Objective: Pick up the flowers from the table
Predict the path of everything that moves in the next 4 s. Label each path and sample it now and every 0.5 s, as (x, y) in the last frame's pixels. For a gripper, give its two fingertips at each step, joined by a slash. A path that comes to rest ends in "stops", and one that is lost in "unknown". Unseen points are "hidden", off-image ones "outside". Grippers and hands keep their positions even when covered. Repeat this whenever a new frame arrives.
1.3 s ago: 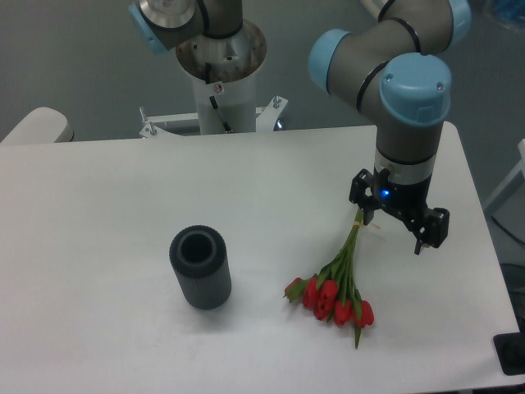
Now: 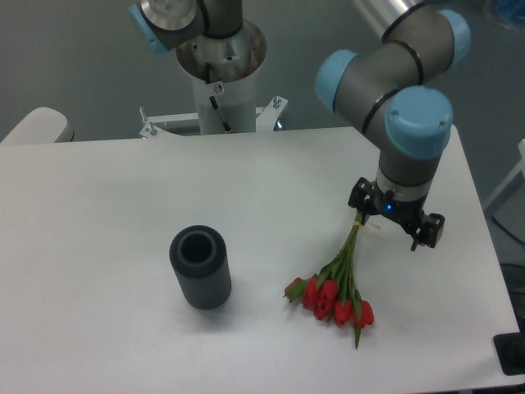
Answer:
bunch of red tulips: (336, 288) (336, 288) (336, 288) (336, 288) (336, 288) (334, 289) (332, 291) (343, 306) (324, 311)
gripper: (413, 243)/(367, 219) (396, 249)/(354, 228) (382, 246)/(342, 227) (368, 245)/(330, 226) (363, 251)/(326, 233) (352, 251)/(338, 244) (358, 253)/(348, 248) (373, 264)/(362, 259) (359, 283)/(347, 277)

